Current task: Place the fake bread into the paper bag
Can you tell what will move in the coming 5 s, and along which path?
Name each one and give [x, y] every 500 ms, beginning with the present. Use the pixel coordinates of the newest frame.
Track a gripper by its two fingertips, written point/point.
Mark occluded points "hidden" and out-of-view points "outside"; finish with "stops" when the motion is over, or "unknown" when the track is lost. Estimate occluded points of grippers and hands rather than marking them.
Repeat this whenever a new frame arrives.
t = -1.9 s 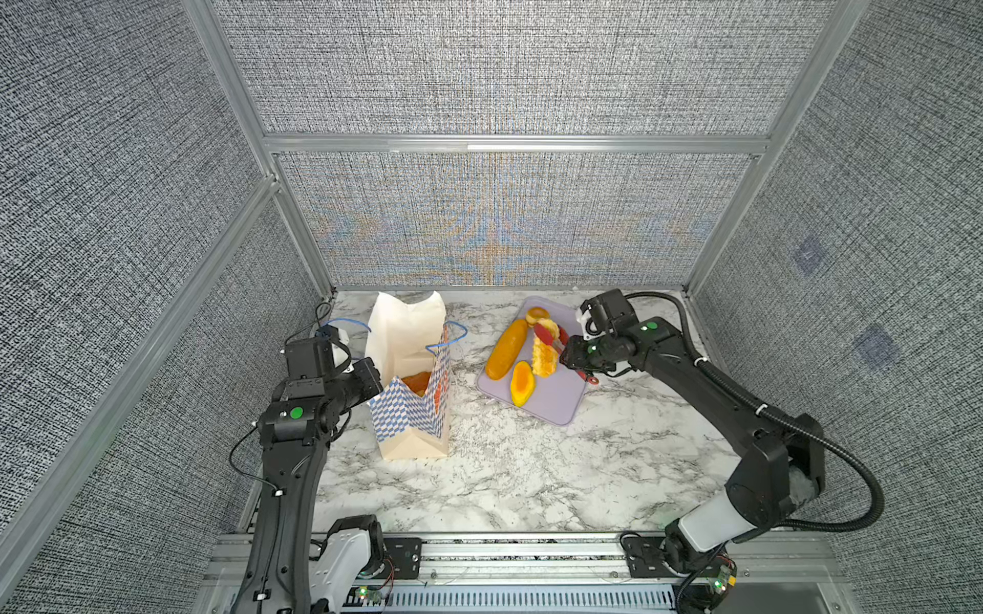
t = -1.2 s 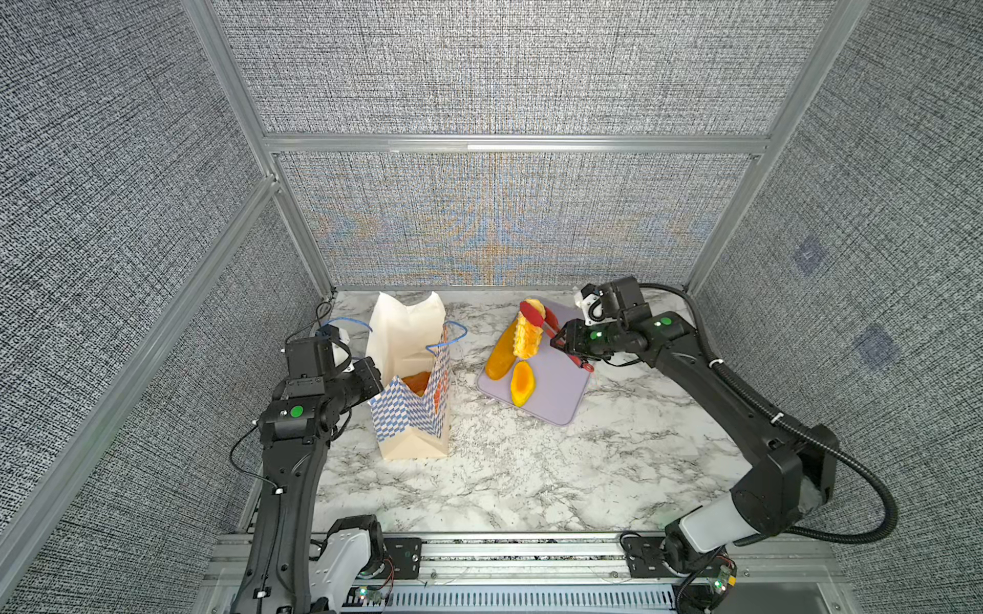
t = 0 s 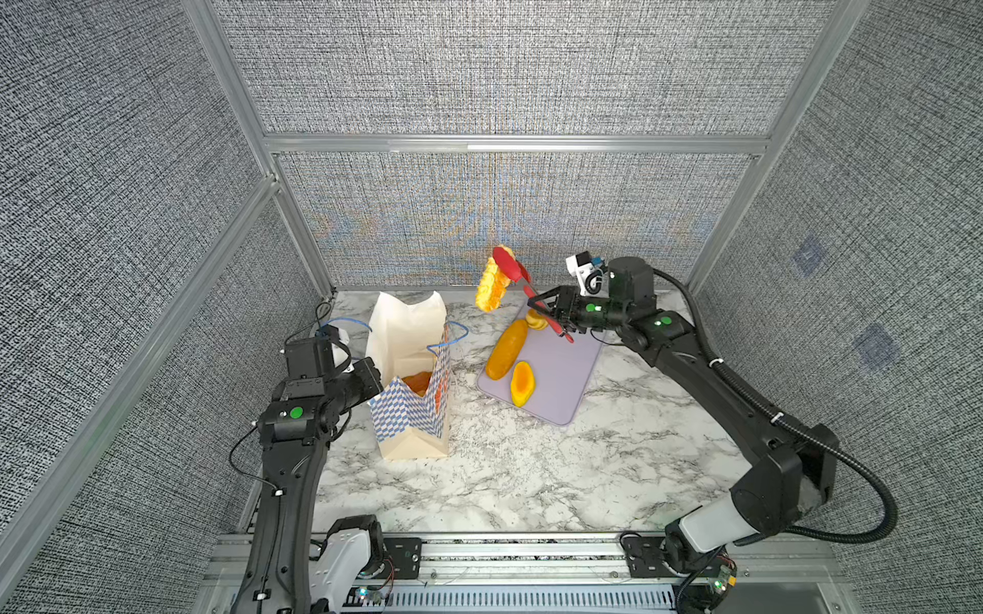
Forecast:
ridged yellow bread: [495, 279] [467, 273] [436, 289] [418, 307] [423, 315] [421, 344] [416, 373] stops
red tongs: [533, 295] [508, 289] [478, 299] [458, 313] [462, 321] [464, 325] [467, 322] [489, 314] [525, 315] [547, 331] [552, 348]
robot's right gripper: [528, 303]/[536, 309] [506, 299]/[514, 303] [478, 311]/[488, 313] [460, 325]/[472, 324] [458, 335]/[473, 331] [457, 338]/[475, 333] [458, 336]/[477, 331] [478, 327]/[497, 321] [519, 324]/[539, 322] [537, 340]/[556, 340] [540, 356]/[558, 356]

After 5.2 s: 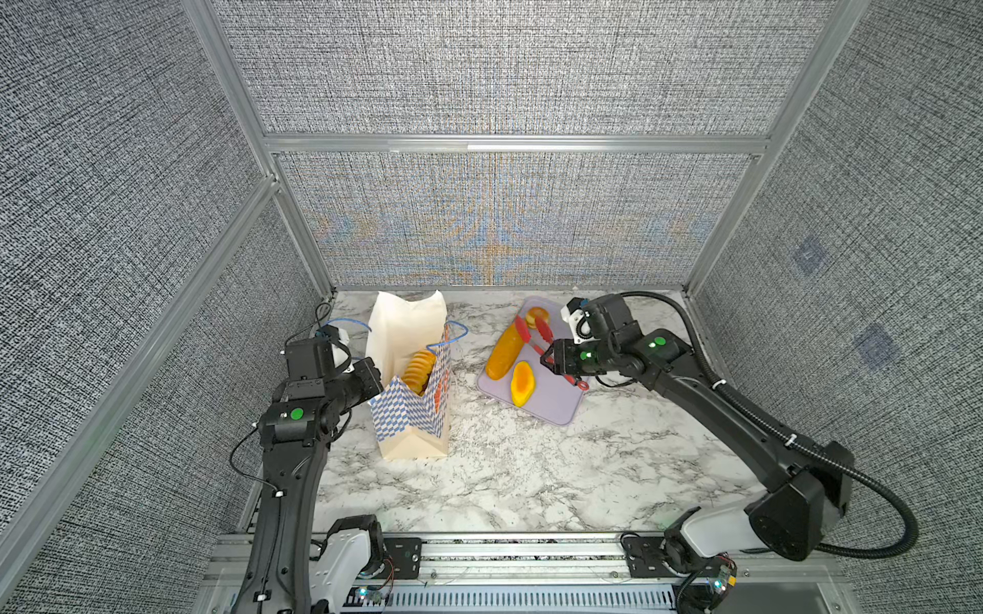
oval yellow-orange bread: [522, 384] [522, 384] [522, 384] [522, 384] [522, 384] [520, 383] [520, 380] [525, 369] [527, 352] [523, 333] [515, 313]
red tongs: [553, 353] [555, 376] [554, 384] [553, 392] [553, 399] [550, 399] [551, 397] [557, 388] [560, 372] [558, 356] [553, 338]
robot's right gripper: [541, 361]/[560, 361] [543, 383]/[561, 384] [544, 398]/[561, 400] [544, 403]/[561, 405] [543, 406]/[559, 409] [540, 407]/[555, 410] [543, 403]/[555, 406] [549, 396]/[561, 398] [554, 378]/[566, 381] [551, 366]/[563, 368] [546, 344]/[557, 347]

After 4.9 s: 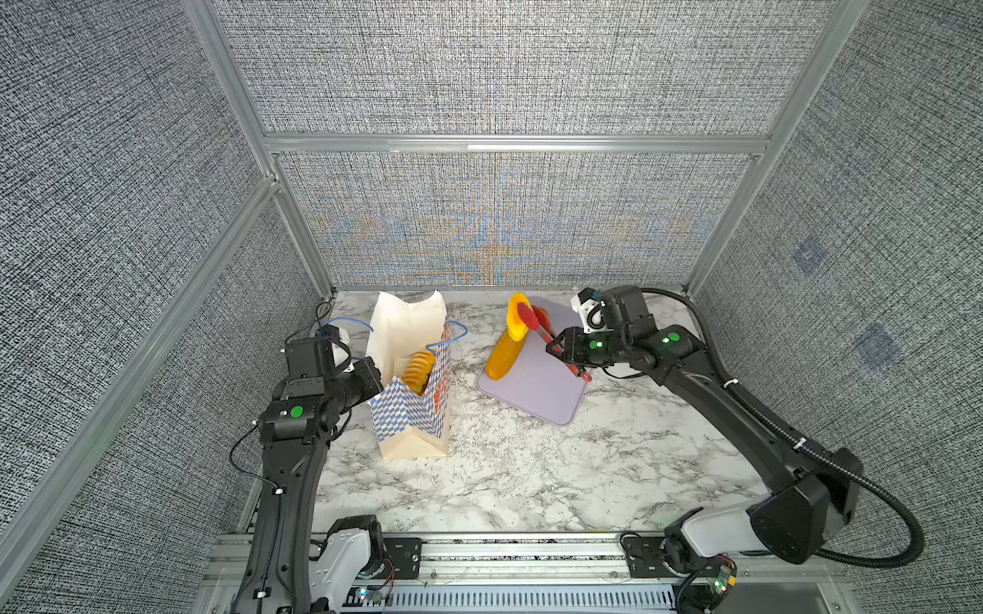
oval yellow-orange bread: [518, 318] [507, 292] [499, 281] [468, 281] [438, 287] [417, 307] [424, 321] [418, 365] stops
red tongs: [555, 342] [547, 321] [542, 312] [515, 310] [488, 312] [470, 324] [473, 330] [473, 328] [485, 319] [516, 314] [545, 318]
robot's right gripper: [547, 348]/[559, 351] [539, 328]/[550, 331] [534, 320]/[544, 323] [506, 319]/[516, 321] [485, 321]/[495, 322] [467, 336]/[477, 335] [468, 343]/[482, 340] [467, 342]/[483, 338] [479, 331]/[496, 327] [508, 320]/[525, 319] [535, 323]/[551, 326]

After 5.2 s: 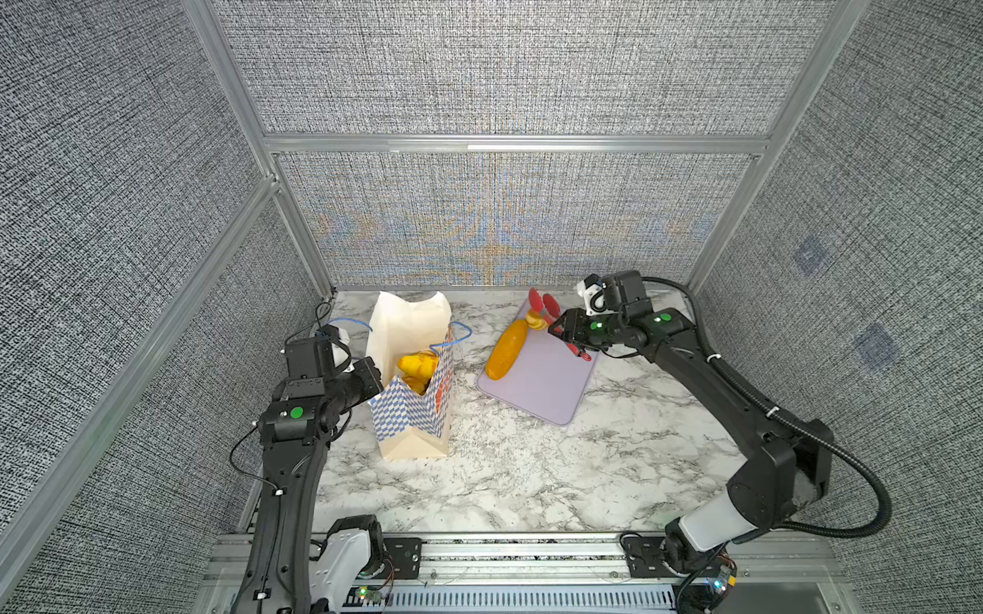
small round bun: [538, 318] [538, 318] [538, 318] [538, 318] [538, 318] [538, 318] [539, 318] [542, 314] [545, 309] [545, 297] [543, 282]

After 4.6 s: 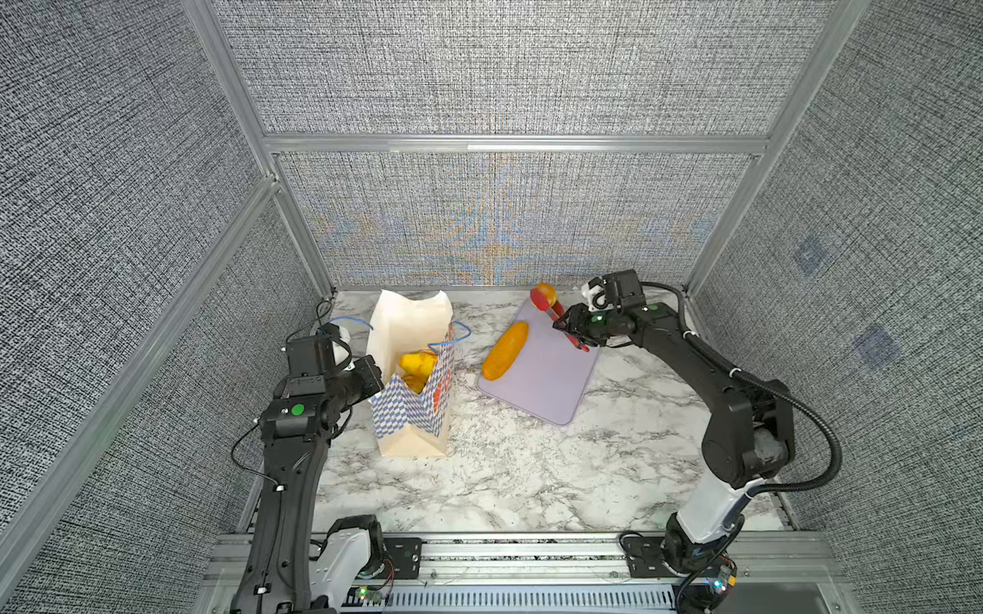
small round bun: [545, 295] [542, 279] [536, 275] [520, 275] [502, 275] [482, 279] [460, 286] [439, 294] [427, 315] [432, 354] [436, 350]
red tongs: [559, 319] [559, 309] [554, 306] [542, 306] [529, 307] [513, 310] [496, 318] [480, 327] [470, 332] [471, 331] [493, 320]
robot's right gripper: [554, 325]/[567, 332] [554, 315]/[565, 322] [549, 312]/[559, 319] [540, 312]/[550, 319] [526, 316]/[536, 320] [512, 320]/[522, 324] [498, 323]/[508, 324] [480, 334]/[490, 330] [471, 347]/[485, 339] [470, 348]/[486, 339] [485, 337]/[502, 328]

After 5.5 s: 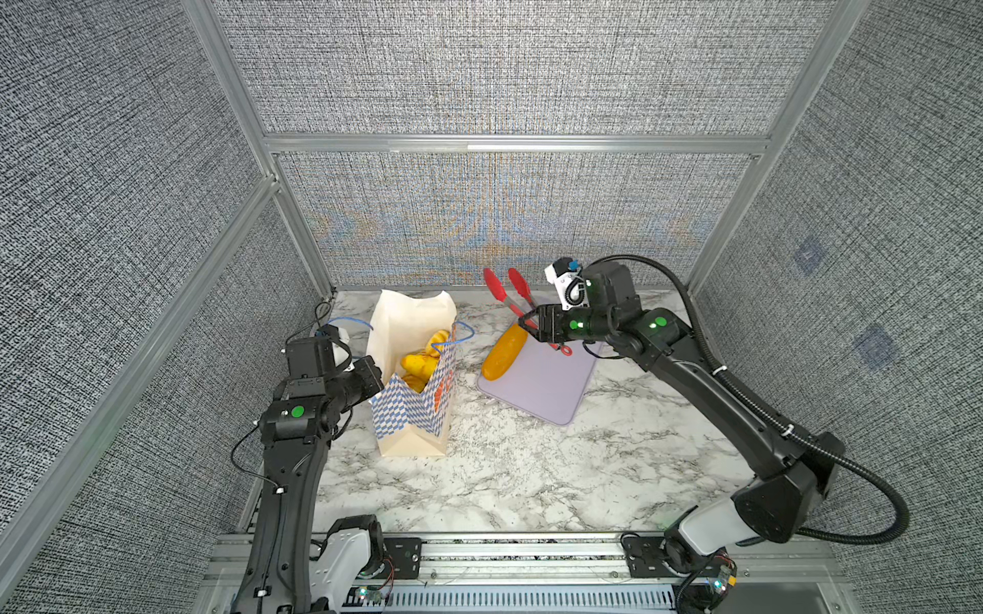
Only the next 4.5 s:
red tongs: [528, 312] [533, 336] [535, 354] [533, 360] [537, 362] [535, 365] [531, 360] stops
robot's right gripper: [520, 321]/[539, 320] [533, 344]/[549, 348] [523, 363]/[538, 370] [523, 366]/[537, 374] [528, 368]/[543, 376] [526, 370]/[542, 379] [522, 367]/[539, 377] stops

